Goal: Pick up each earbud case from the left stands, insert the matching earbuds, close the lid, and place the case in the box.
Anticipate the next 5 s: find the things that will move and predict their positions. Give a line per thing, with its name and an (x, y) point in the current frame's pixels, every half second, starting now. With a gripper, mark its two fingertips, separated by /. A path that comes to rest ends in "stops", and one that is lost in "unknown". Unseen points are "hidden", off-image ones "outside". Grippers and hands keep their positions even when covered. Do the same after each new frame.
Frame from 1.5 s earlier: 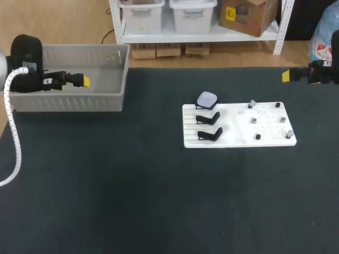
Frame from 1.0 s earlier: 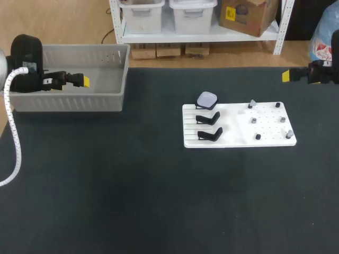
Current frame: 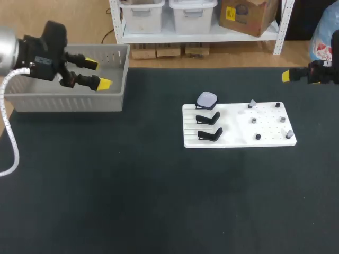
robot's left gripper: (96, 67)/(108, 84) (125, 65)/(129, 86) (131, 65)/(134, 86) (142, 72)/(143, 95) (163, 74)/(162, 96) (174, 78)/(172, 99) (182, 86)/(181, 105) (189, 88)/(189, 106) (197, 90)/(196, 105) (199, 92)/(199, 106) (201, 95)/(201, 106)

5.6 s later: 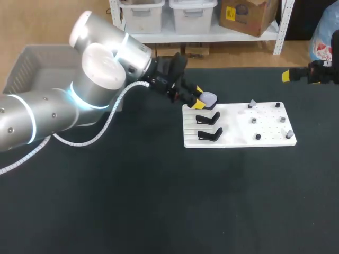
lavender earbud case: (207, 99) (207, 99) (206, 97) (206, 88) (204, 71) (197, 83) (199, 90) (201, 93) stops
robot's left gripper: (203, 97)/(203, 106) (204, 99)/(204, 104) (203, 98)/(203, 103) (202, 89)/(202, 94) (202, 71)/(201, 77) (195, 82)/(194, 88) (194, 89)/(194, 95) (198, 92)/(198, 98) stops
robot's right gripper: (285, 79)/(308, 81) (285, 79)/(308, 81) (285, 79)/(308, 81) (285, 79)/(308, 81) (285, 79)/(308, 81) (285, 79)/(308, 81) (285, 79)/(308, 81) (285, 79)/(308, 81) (272, 85)/(295, 84) (237, 99)/(262, 97) (213, 105)/(237, 103)

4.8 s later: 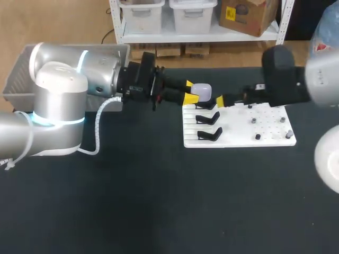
robot's right gripper: (220, 104)/(245, 102) (207, 104)/(231, 103) (203, 99)/(225, 99) (205, 96)/(227, 96) (209, 86)/(230, 84) (239, 102)/(260, 89) (274, 125)/(300, 111) (275, 138)/(303, 122) (279, 135)/(293, 128) (283, 139)/(298, 133) (285, 138)/(297, 133)

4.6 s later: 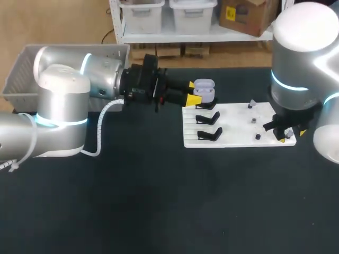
lavender earbud case: (204, 91) (204, 91) (204, 91) (204, 91) (204, 91) (204, 91) (205, 93) (208, 97) (209, 99) (210, 100) (211, 101)
lavender earbud: (290, 134) (290, 134) (290, 133) (289, 128) (281, 121) (268, 114) (258, 112) (243, 107) (237, 105) (228, 99) (219, 97)
robot's left gripper: (202, 92)/(201, 99) (202, 92)/(201, 99) (202, 92)/(201, 99) (202, 92)/(201, 99) (202, 92)/(201, 99) (202, 92)/(201, 99) (204, 96)/(203, 103) (206, 99)/(205, 106) (206, 100)/(206, 106) (208, 100)/(207, 107) (209, 103)/(208, 109)
robot's right gripper: (284, 139)/(298, 134) (285, 137)/(297, 133) (286, 137)/(295, 134) (287, 136)/(293, 134) (280, 124)/(286, 122) (263, 118)/(270, 117) (260, 116)/(267, 115) (238, 110)/(245, 110) (236, 109)/(243, 109) (227, 102)/(234, 104) (217, 100)/(224, 102)

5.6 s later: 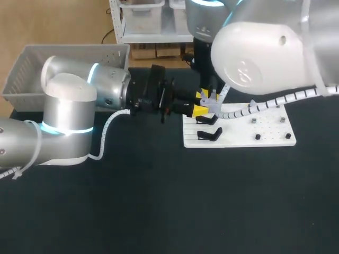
robot's right gripper: (212, 97)/(219, 99) (211, 97)/(218, 99) (211, 98)/(217, 100) (213, 98)/(219, 101) (201, 95)/(222, 102) (233, 87)/(262, 97) (261, 94)/(276, 99) (251, 102)/(267, 105) (248, 102)/(262, 106) (247, 105)/(260, 109) (248, 105)/(260, 108)

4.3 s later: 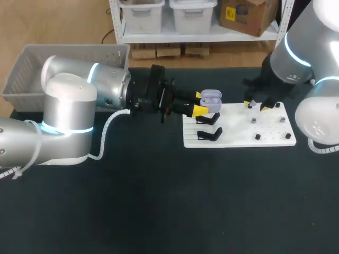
lavender earbud: (253, 103) (252, 103) (252, 103) (252, 103) (253, 97) (249, 94) (237, 93) (225, 93) (211, 96) (209, 97) (208, 98)
robot's right gripper: (248, 105)/(261, 109) (249, 104)/(261, 107) (247, 105)/(257, 108) (247, 104)/(257, 107) (250, 102)/(255, 104) (251, 89)/(256, 90) (241, 88)/(247, 89) (222, 94)/(228, 93) (207, 95)/(213, 94) (205, 96)/(210, 95) (204, 98)/(209, 97)

